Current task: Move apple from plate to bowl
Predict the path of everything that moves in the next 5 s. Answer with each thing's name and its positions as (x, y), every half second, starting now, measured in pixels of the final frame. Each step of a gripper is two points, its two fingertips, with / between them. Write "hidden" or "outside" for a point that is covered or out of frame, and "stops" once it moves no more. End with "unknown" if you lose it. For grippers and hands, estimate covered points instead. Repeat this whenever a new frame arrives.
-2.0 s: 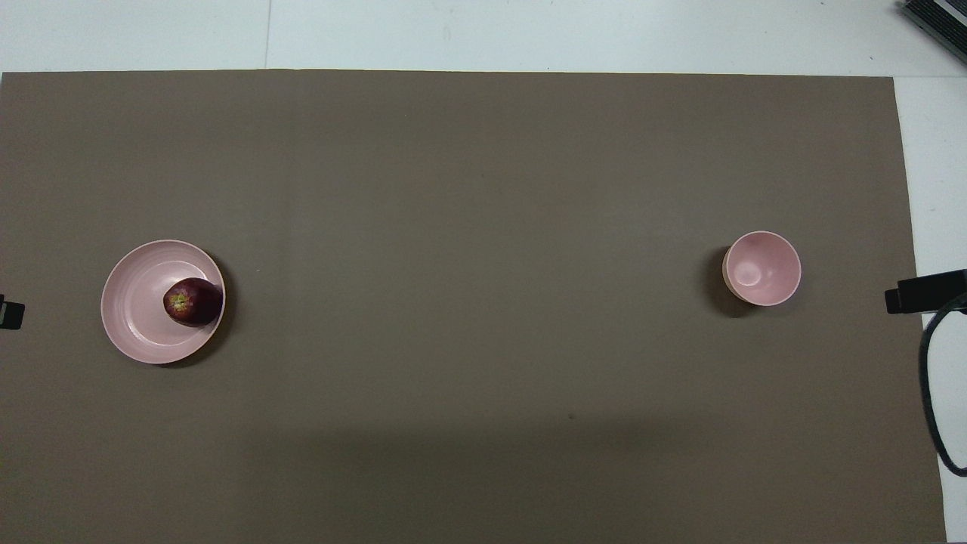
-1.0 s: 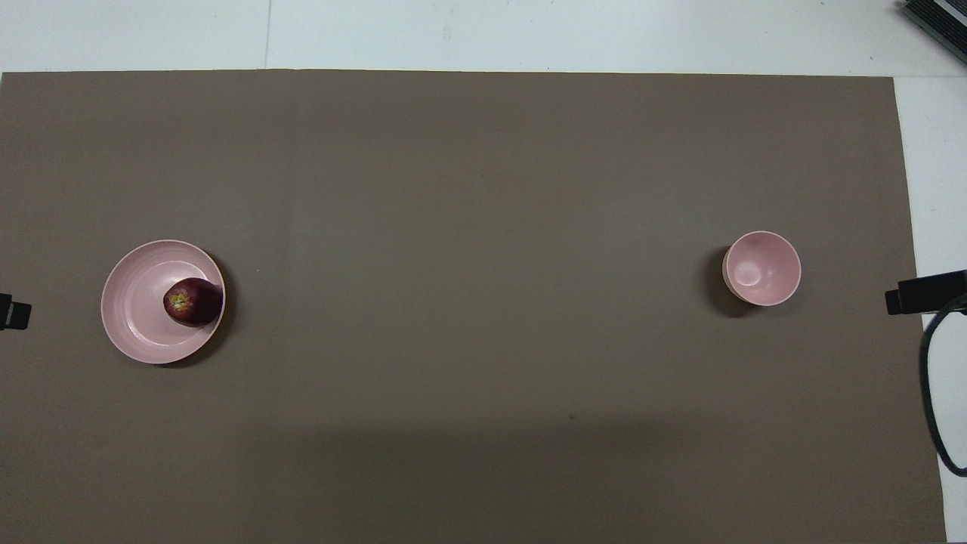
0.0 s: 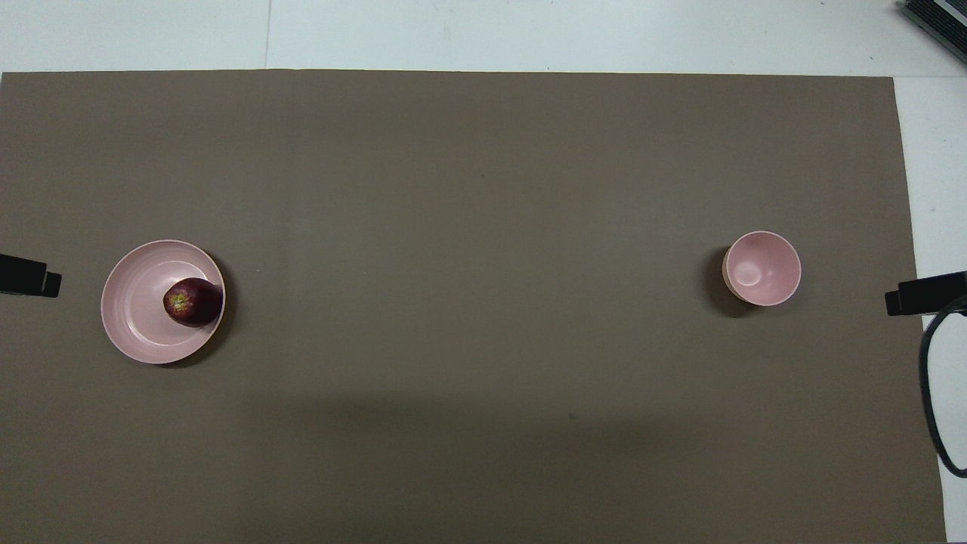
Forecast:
dark red apple: (192, 301) (192, 301) (192, 301) (192, 301) (192, 301) (192, 301) (189, 292) (202, 288) (299, 280) (361, 279) (484, 269)
robot's left gripper: (53, 277)/outside (106, 221)/(25, 214) (164, 253)/(97, 246) (203, 285)/(145, 279) (205, 295)/(161, 291) (199, 295)/(161, 292) (185, 282)/(145, 281) (239, 274)/(205, 278) (314, 264)/(289, 275) (387, 262)/(367, 277) (490, 251)/(465, 269)
robot's right gripper: outside/(894, 304) outside/(894, 308) outside/(894, 308) outside/(894, 308) outside/(894, 308) outside/(894, 309) outside/(889, 312) (919, 328)/(839, 320) (814, 350)/(751, 319) (730, 334)/(684, 277) (633, 311)/(601, 239)

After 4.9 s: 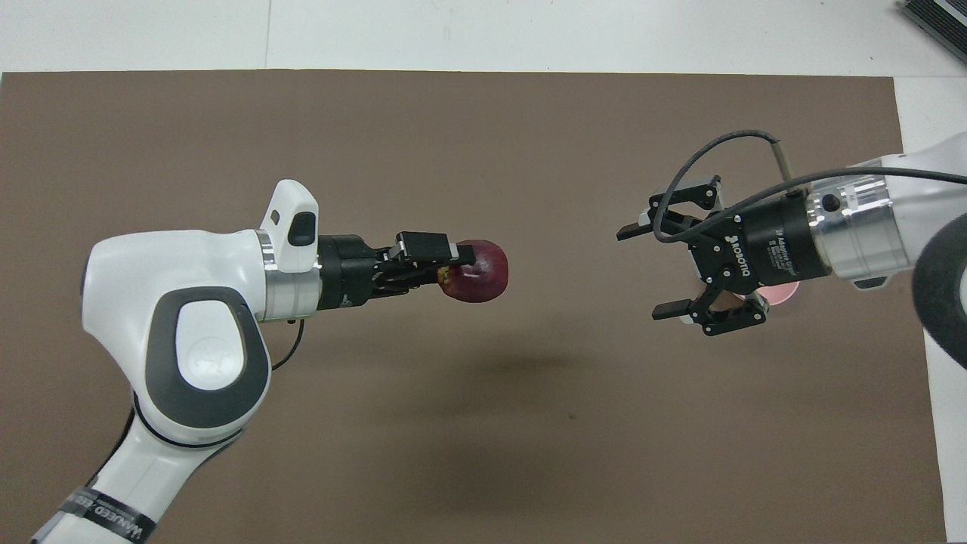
dark red apple: (473, 270) (522, 263) (538, 266) (552, 269) (559, 273) (559, 274) (562, 275) (579, 270) (624, 268) (726, 282) (772, 276)
robot's left gripper: (471, 253)/(447, 271) (531, 252)/(504, 270) (541, 251)/(514, 271) (553, 256)/(525, 275) (555, 258)/(527, 277) (553, 256)/(525, 276) (558, 259)/(530, 279) (553, 247)/(514, 277) (503, 234)/(462, 259) (430, 238)/(385, 255) (298, 259)/(237, 258)
robot's right gripper: (652, 310)/(620, 238) (592, 311)/(561, 242) (594, 305)/(565, 236) (576, 297)/(549, 229) (572, 302)/(544, 235) (564, 300)/(540, 244) (569, 303)/(545, 247) (588, 298)/(564, 242) (658, 287)/(623, 244) (750, 286)/(704, 268) (799, 269)/(753, 265)

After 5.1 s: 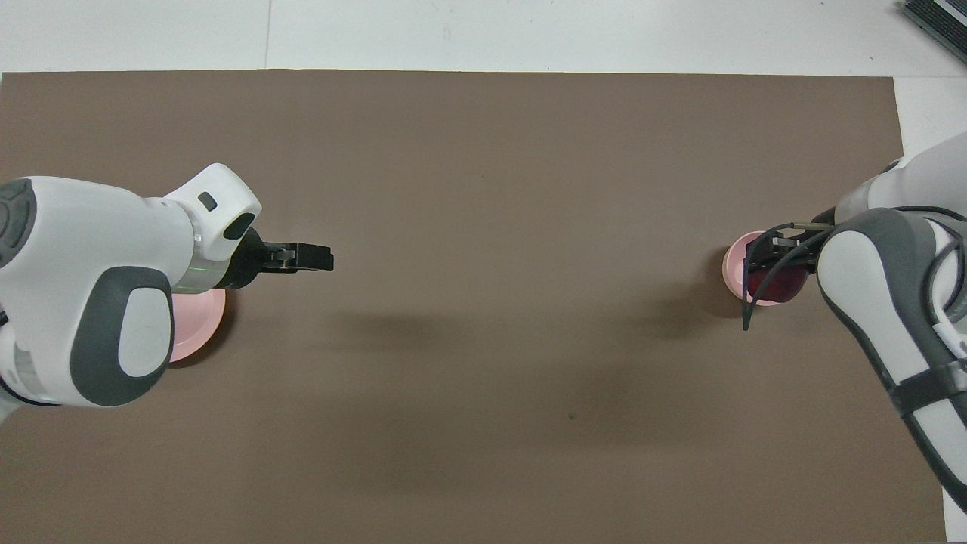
dark red apple: (777, 274) (777, 265) (771, 258) (766, 258) (757, 258) (757, 264) (759, 267) stops
robot's left gripper: (268, 254)/(203, 251) (145, 250)/(57, 246) (74, 268)/outside (48, 276)/outside (30, 292)/outside (23, 297)/outside (26, 291)/outside (35, 281)/outside stops
robot's right gripper: (803, 269)/(758, 266) (797, 261)/(753, 258) (792, 252)/(748, 250) (785, 253)/(742, 251) (779, 253)/(737, 251) (778, 263)/(735, 261) (779, 264)/(737, 261) (777, 268)/(735, 265) (784, 266)/(733, 262) (809, 254)/(753, 252) (857, 267)/(787, 267)

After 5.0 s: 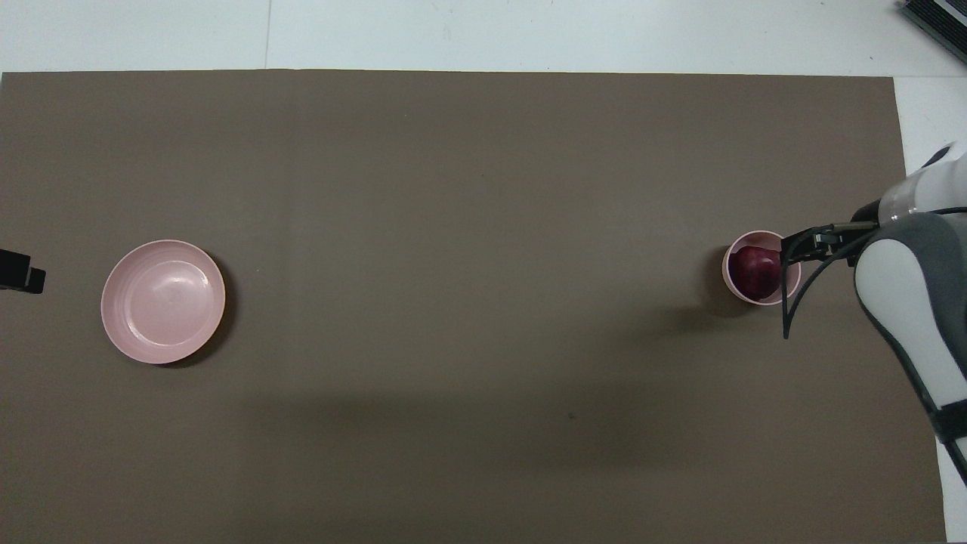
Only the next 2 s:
robot's right gripper: (856, 265)/(788, 265) (941, 286)/(856, 284) outside/(909, 297) stops

